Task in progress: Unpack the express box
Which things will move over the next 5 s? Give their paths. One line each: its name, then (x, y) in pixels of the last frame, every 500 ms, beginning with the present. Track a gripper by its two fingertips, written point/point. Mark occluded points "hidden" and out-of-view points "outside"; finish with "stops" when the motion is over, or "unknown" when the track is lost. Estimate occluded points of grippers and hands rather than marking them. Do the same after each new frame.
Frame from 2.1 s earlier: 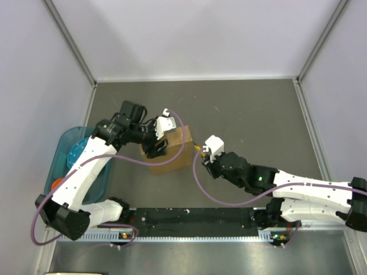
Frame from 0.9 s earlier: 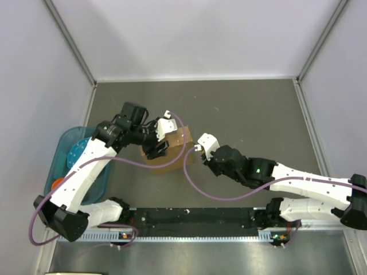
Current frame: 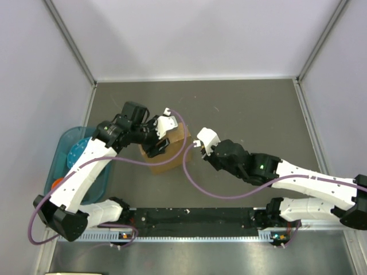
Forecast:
brown cardboard box: (166, 149) (168, 150) (170, 149) (173, 148) stops
yellow utility knife: (200, 147) (200, 148) (202, 148) (210, 146) (216, 142) (216, 141) (213, 142) (204, 145) (194, 148) (196, 157) (200, 120)
robot's left gripper: (161, 140)/(166, 153) (163, 141)/(167, 155) (166, 140)/(169, 154) (168, 139)/(172, 152) (169, 138)/(173, 152) (166, 137)/(173, 155) (166, 125)/(173, 146) (180, 126)/(178, 154) (185, 145)/(184, 150) (187, 151)/(186, 151) (185, 115)/(185, 115)
robot's right gripper: (206, 153)/(208, 151) (204, 157)/(206, 155) (204, 159)/(206, 157) (214, 154)/(216, 153) (219, 151)/(221, 149) (219, 150)/(221, 148) (216, 151)/(218, 150) (200, 151)/(201, 149) (191, 155)/(192, 152) (192, 157)/(194, 148) (215, 153)/(225, 129)

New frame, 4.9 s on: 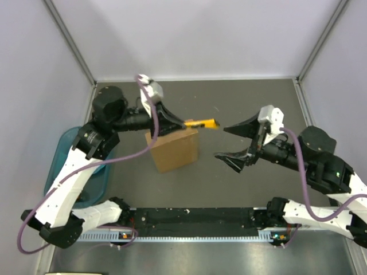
yellow utility knife: (200, 124) (200, 96) (197, 106) (196, 105) (191, 94) (189, 94) (188, 97) (185, 98) (197, 101) (215, 103) (221, 105)
robot's left gripper: (187, 125)/(187, 126) (182, 100)/(182, 101) (179, 111)/(179, 111) (179, 109)/(179, 110) (175, 103)/(175, 103) (170, 100)/(170, 100) (170, 105)/(170, 105) (169, 106)/(169, 106) (166, 95)/(172, 117) (159, 111)/(168, 133) (160, 123)/(167, 144)
robot's right gripper: (213, 152)/(223, 128) (202, 141)/(211, 119) (187, 119)/(193, 99) (174, 113)/(179, 96) (175, 112)/(177, 97) (171, 111)/(171, 99) (166, 103)/(166, 96) (163, 99)/(162, 96) (177, 99)/(177, 96) (203, 95)/(205, 92) (204, 98)/(206, 95)

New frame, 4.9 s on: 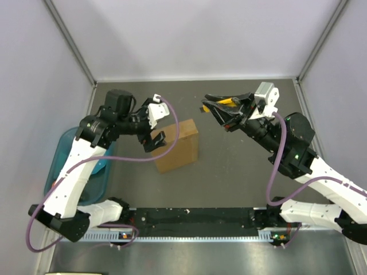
brown cardboard box: (173, 146) (173, 146) (174, 146) (181, 143) (189, 140) (197, 137) (197, 137) (193, 139) (189, 141) stops
yellow utility knife: (221, 105) (222, 106) (223, 108) (233, 101) (237, 109) (238, 122) (231, 129) (219, 131) (207, 133) (203, 131) (202, 129)
robot's left gripper: (159, 122)/(166, 143) (162, 125)/(169, 146) (168, 135)/(173, 154) (173, 133)/(177, 146) (184, 107)/(191, 120) (181, 117)/(184, 129) (171, 136)/(173, 151) (168, 135)/(170, 150) (168, 134)/(170, 148) (168, 132)/(170, 146) (168, 131)/(170, 145)
robot's right gripper: (204, 98)/(206, 95) (205, 99)/(207, 96) (206, 101)/(208, 98) (215, 100)/(217, 97) (230, 80)/(233, 76) (219, 110)/(221, 106) (210, 124)/(212, 120) (196, 131)/(197, 126) (191, 131)/(192, 127) (186, 128)/(187, 124) (182, 127)/(183, 123)

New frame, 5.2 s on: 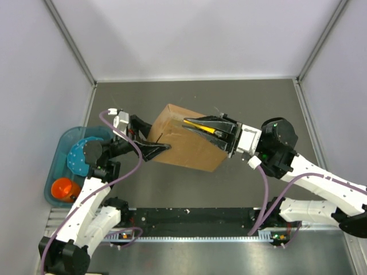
brown cardboard box: (189, 139) (189, 139) (189, 139) (189, 139) (189, 138) (189, 137) (189, 136) (190, 139) (190, 141) (189, 144) (187, 147)
robot's left gripper: (168, 131)/(170, 145) (168, 132)/(170, 145) (168, 132)/(170, 145) (168, 132)/(170, 145) (168, 132)/(170, 145) (168, 132)/(170, 145) (168, 128)/(170, 140) (169, 130)/(171, 141) (169, 130)/(170, 141) (169, 130)/(170, 139) (170, 128)/(172, 136)
robot's right gripper: (183, 124)/(184, 120) (178, 125)/(179, 121) (178, 125)/(179, 121) (181, 124)/(183, 120) (180, 124)/(181, 120) (180, 123)/(181, 119) (179, 119)/(181, 115) (183, 118)/(184, 114) (186, 119)/(188, 115) (190, 120)/(191, 117) (193, 123)/(195, 120)

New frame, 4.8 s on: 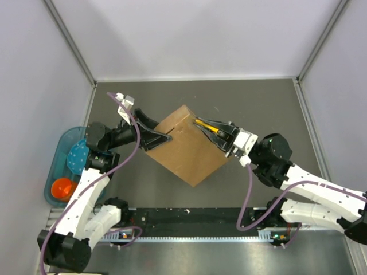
brown cardboard box: (189, 146) (184, 150) (176, 154) (172, 156) (170, 156) (169, 156) (169, 156) (167, 155) (167, 155) (166, 147) (167, 151)
yellow utility knife: (209, 127) (207, 129) (202, 133) (200, 137) (199, 143) (199, 151) (199, 151) (200, 156) (201, 159) (202, 168) (211, 151)
robot's left gripper: (169, 128)/(171, 136) (168, 130)/(171, 135) (165, 132)/(169, 138) (161, 132)/(167, 138) (158, 132)/(165, 137) (157, 132)/(164, 137) (155, 131)/(162, 137) (153, 130)/(160, 135) (153, 130)/(160, 135) (152, 126)/(159, 131) (157, 119)/(162, 132)
robot's right gripper: (193, 122)/(195, 118) (192, 124)/(194, 121) (189, 129)/(191, 126) (187, 133)/(189, 131) (187, 140)/(189, 138) (189, 150)/(191, 149) (189, 151)/(191, 149) (191, 156)/(192, 155) (193, 160)/(194, 159) (194, 169)/(195, 167) (200, 127)/(202, 125)

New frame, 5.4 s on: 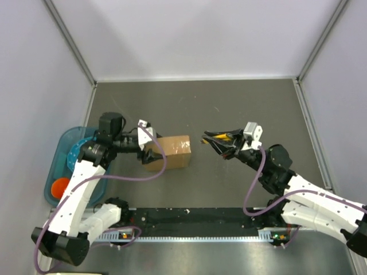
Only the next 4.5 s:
brown cardboard box: (167, 153) (168, 155) (171, 156) (173, 156) (173, 153) (174, 159) (173, 179) stops
yellow utility knife: (217, 138) (211, 140) (213, 144) (215, 147) (215, 145) (211, 136) (208, 128) (208, 130) (209, 132) (211, 132)
robot's left gripper: (165, 140)/(167, 156) (167, 146)/(167, 162) (168, 151)/(167, 167) (169, 155)/(167, 171) (169, 154)/(168, 168) (171, 146)/(168, 163) (171, 164)/(166, 179) (173, 164)/(166, 180) (176, 155)/(165, 178) (186, 161)/(172, 183)
robot's right gripper: (203, 134)/(205, 132) (198, 137)/(199, 135) (202, 139)/(203, 137) (203, 143)/(204, 141) (203, 143)/(205, 141) (200, 129)/(202, 127) (197, 123)/(199, 121) (199, 126)/(200, 124) (199, 128)/(201, 126) (203, 127)/(205, 125)

